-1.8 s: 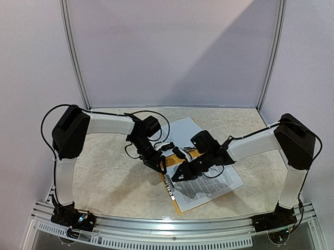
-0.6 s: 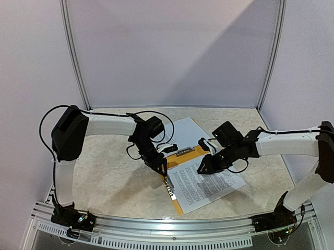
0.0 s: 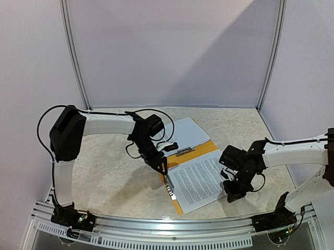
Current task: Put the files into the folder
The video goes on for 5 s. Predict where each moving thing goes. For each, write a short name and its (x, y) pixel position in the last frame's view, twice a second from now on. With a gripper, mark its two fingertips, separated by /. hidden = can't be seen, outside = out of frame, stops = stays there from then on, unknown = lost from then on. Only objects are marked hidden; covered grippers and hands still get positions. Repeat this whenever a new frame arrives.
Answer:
robot's left gripper: (162, 172)/(167, 175) (154, 164)/(160, 169) (150, 163)/(156, 168) (151, 164)/(156, 169) (151, 165)/(156, 170) (150, 164)/(155, 169) (148, 162)/(153, 167) stops
robot's right gripper: (229, 202)/(229, 202) (223, 204)/(223, 204) (216, 199)/(216, 199) (214, 197)/(214, 197) (210, 195)/(211, 195) (173, 177)/(176, 176) (161, 170)/(164, 169) (161, 169)/(164, 168) (161, 170)/(162, 170) (163, 172)/(164, 172) (165, 176)/(165, 176)

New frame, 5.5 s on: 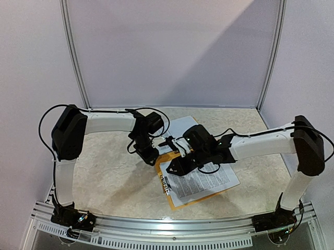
robot's left gripper: (148, 159)/(153, 165) (150, 159)/(155, 164) (150, 161)/(155, 166) (153, 163)/(158, 168) (154, 162)/(159, 167) (154, 163)/(159, 167) (154, 163)/(159, 167) (154, 163)/(159, 167) (154, 163)/(159, 167) (160, 158)/(165, 162) (166, 170)/(170, 173)
robot's right gripper: (167, 172)/(171, 170) (163, 172)/(168, 165) (173, 180)/(180, 180) (170, 178)/(174, 180) (165, 180)/(169, 182) (162, 181)/(166, 183) (162, 183)/(165, 184) (163, 184)/(164, 185) (166, 189)/(166, 189) (168, 192)/(168, 192) (170, 193)/(171, 193)

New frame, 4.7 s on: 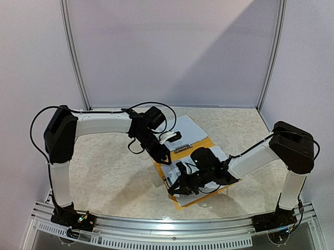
robot's left gripper: (167, 160)/(171, 165) (167, 175)/(170, 177) (169, 185)/(171, 186) (171, 186)/(171, 186) (169, 188)/(169, 188) (170, 186)/(170, 186) (172, 185)/(172, 185) (172, 186)/(172, 186) (167, 188)/(167, 188) (170, 184)/(170, 184) (171, 184)/(171, 184)

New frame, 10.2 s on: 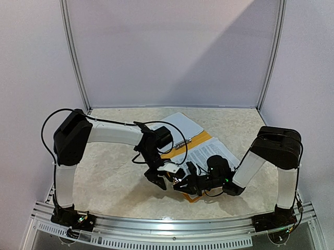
orange folder with metal clips: (185, 151) (185, 151) (185, 151) (185, 151) (185, 151) (185, 151) (185, 151) (183, 150) (177, 150) stops
printed paper sheets: (204, 167) (204, 167) (204, 167) (204, 167) (204, 167) (204, 167) (204, 167) (203, 165) (200, 160) stops
mostly blank white paper stack: (169, 132) (169, 132) (169, 132) (169, 132) (169, 132) (169, 132) (169, 132) (165, 132) (154, 136) stops
robot's left gripper: (172, 182)/(166, 190) (179, 173)/(173, 180) (177, 177)/(174, 181) (177, 178)/(174, 182) (177, 178)/(174, 183) (180, 179)/(177, 184) (178, 181)/(176, 184) (177, 182)/(176, 183) (180, 183)/(179, 184) stops
robot's right gripper: (174, 187)/(174, 188) (175, 188)/(175, 188) (175, 188)/(175, 188) (175, 188)/(175, 188) (175, 188)/(175, 188) (175, 188)/(175, 188) (175, 188)/(175, 188) (174, 187)/(175, 188) (178, 187)/(180, 189) (179, 187)/(183, 190) (178, 189)/(182, 192)

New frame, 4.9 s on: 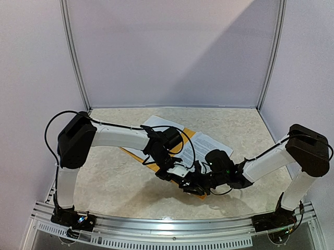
robot's left gripper: (180, 183)/(180, 184) (179, 183)/(178, 183) (179, 183)/(178, 183) (179, 183)/(178, 183) (179, 182)/(178, 183) (181, 181)/(180, 183) (180, 177)/(177, 181) (164, 163)/(163, 165) (156, 160)/(156, 162) (155, 163)/(156, 165) (156, 164)/(157, 166)
robot's right gripper: (179, 188)/(182, 191) (181, 185)/(184, 189) (183, 182)/(185, 184) (187, 183)/(188, 186) (182, 182)/(183, 183) (186, 182)/(186, 182) (186, 182)/(186, 182) (186, 182)/(186, 182) (187, 183)/(187, 183) (188, 184)/(188, 184) (190, 184)/(190, 184)

